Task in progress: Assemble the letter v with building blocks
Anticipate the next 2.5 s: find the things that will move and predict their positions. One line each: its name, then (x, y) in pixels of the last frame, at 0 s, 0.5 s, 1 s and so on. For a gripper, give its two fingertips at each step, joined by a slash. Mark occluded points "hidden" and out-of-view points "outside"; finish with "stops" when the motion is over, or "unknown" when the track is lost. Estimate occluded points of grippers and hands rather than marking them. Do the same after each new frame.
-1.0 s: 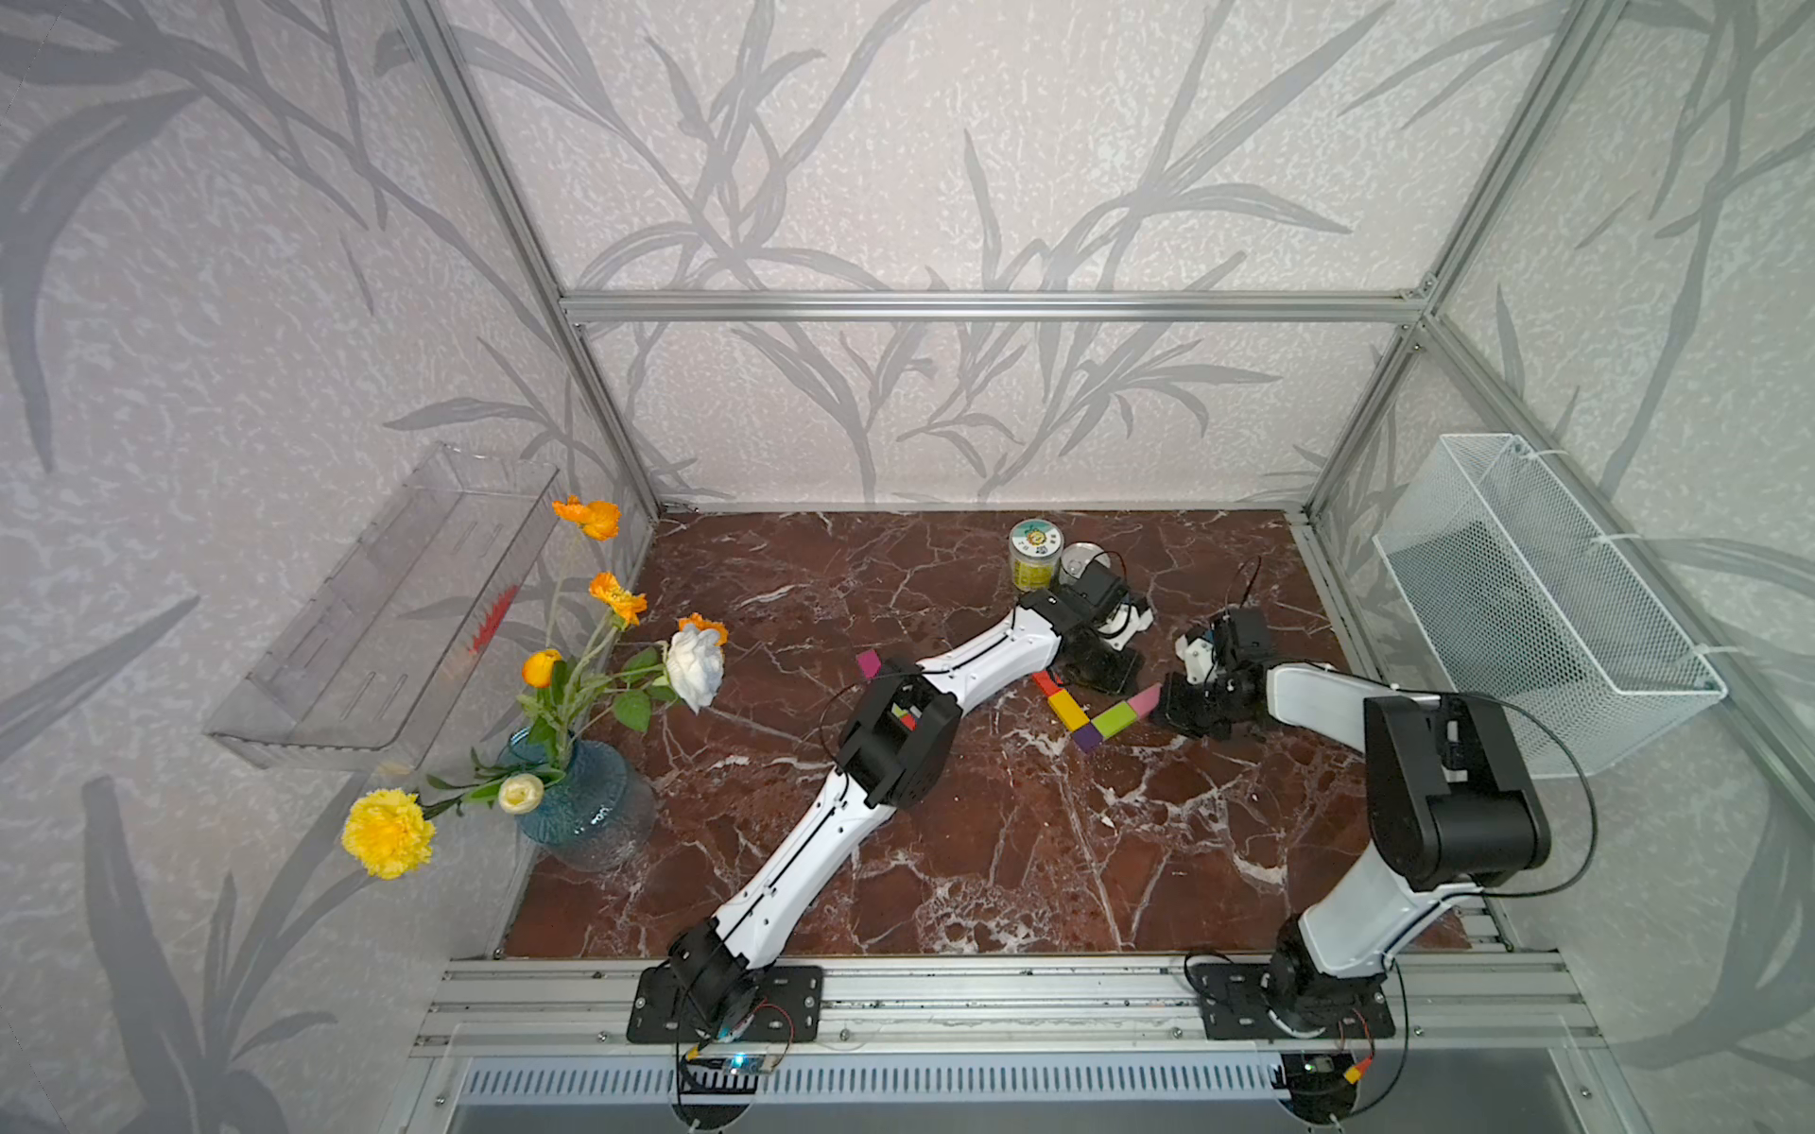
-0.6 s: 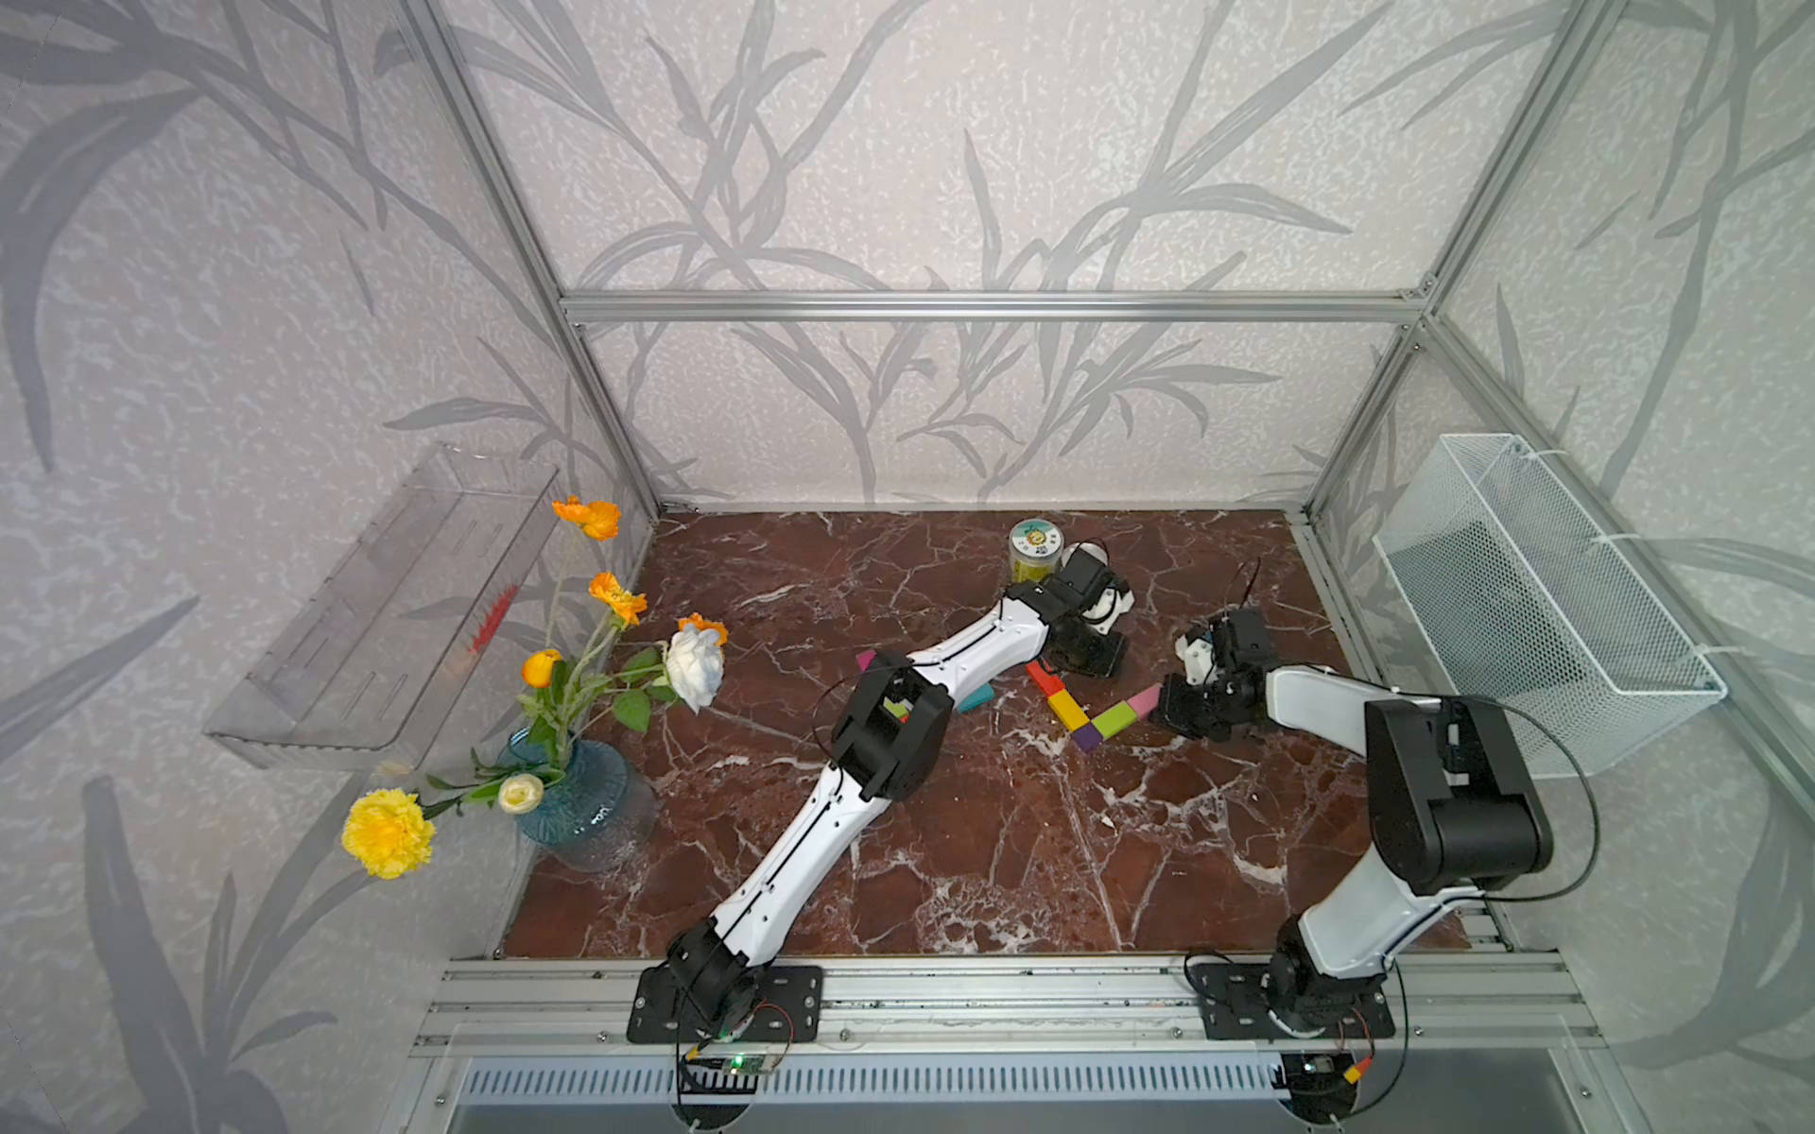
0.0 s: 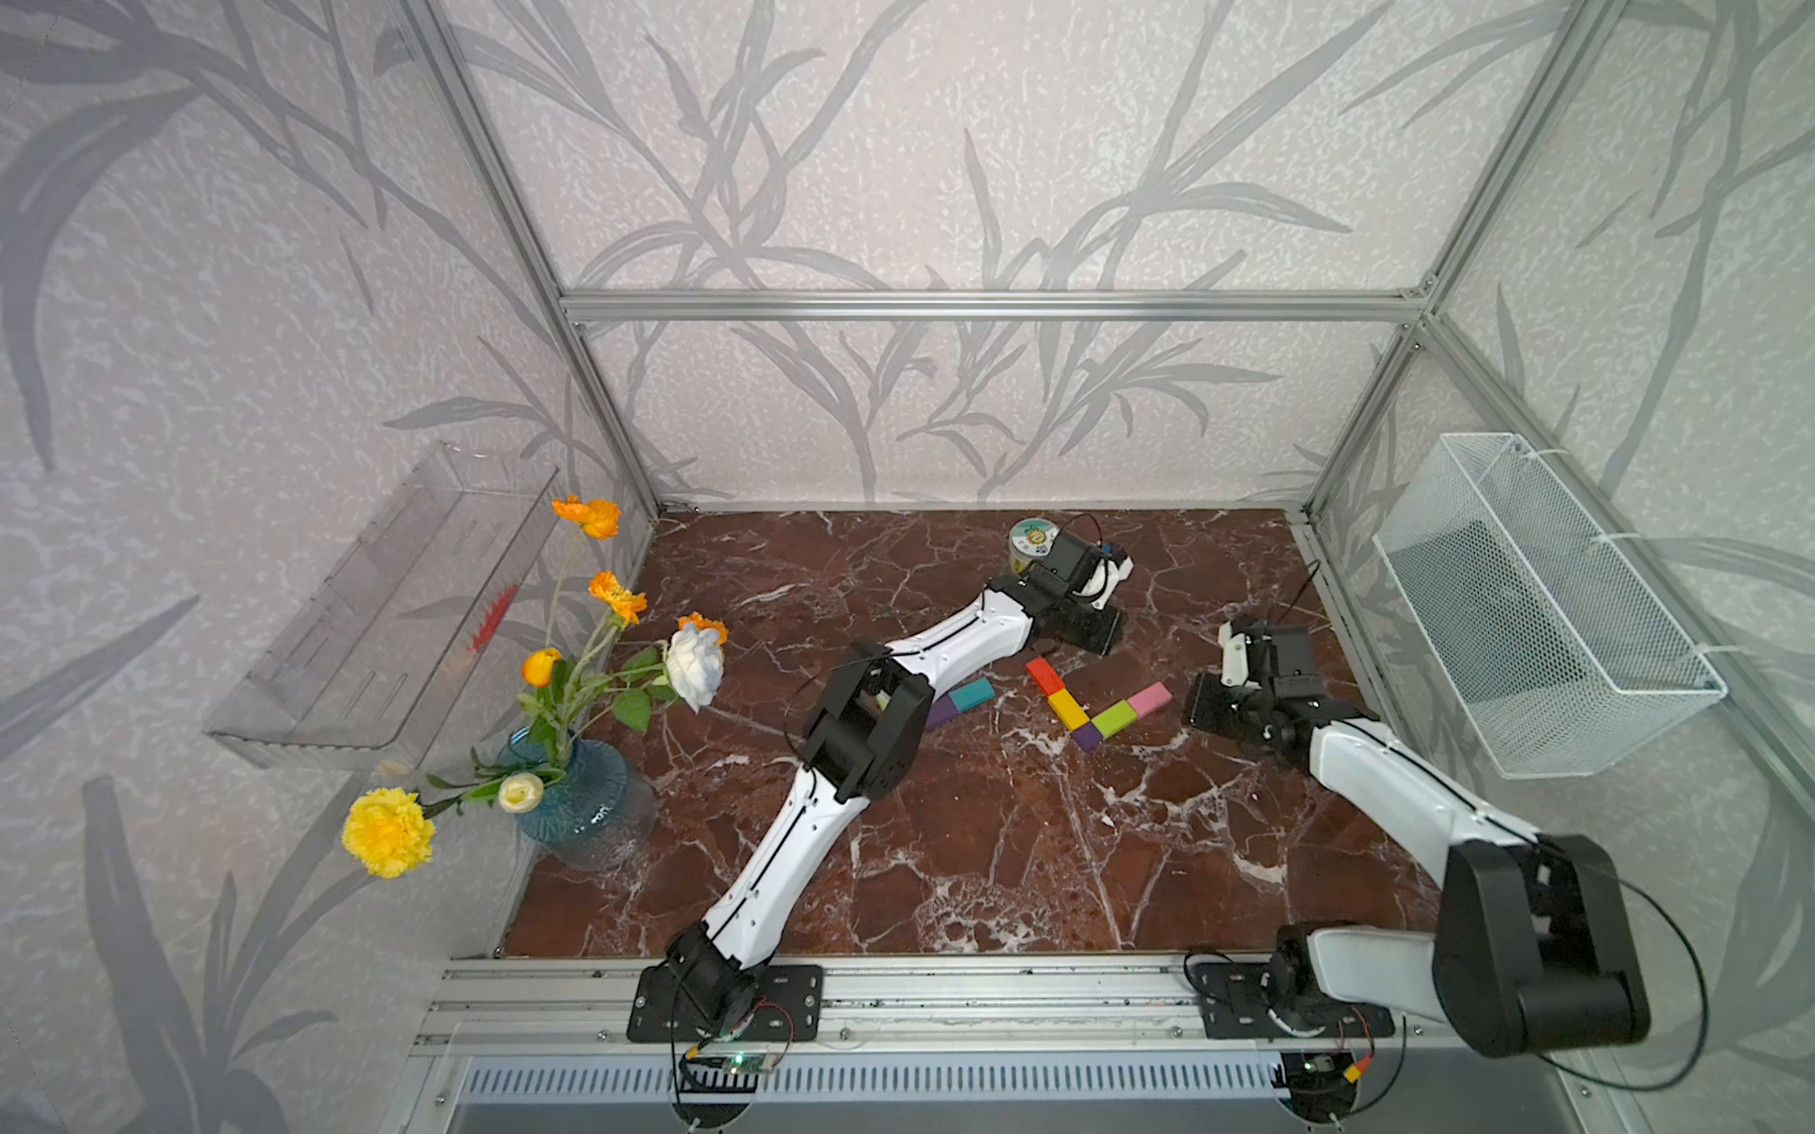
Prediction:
left gripper: (1086, 649)/(1109, 655) (1058, 624)/(1078, 629) (930, 624)/(950, 627) (821, 665)/(843, 662) (697, 704)/(719, 709) (734, 693)/(766, 695)
right gripper: (1185, 720)/(1191, 700) (1211, 675)/(1211, 652) (1191, 652)/(1194, 632) (1166, 695)/(1168, 675) (1164, 701)/(1167, 681) (1157, 717)/(1160, 697)

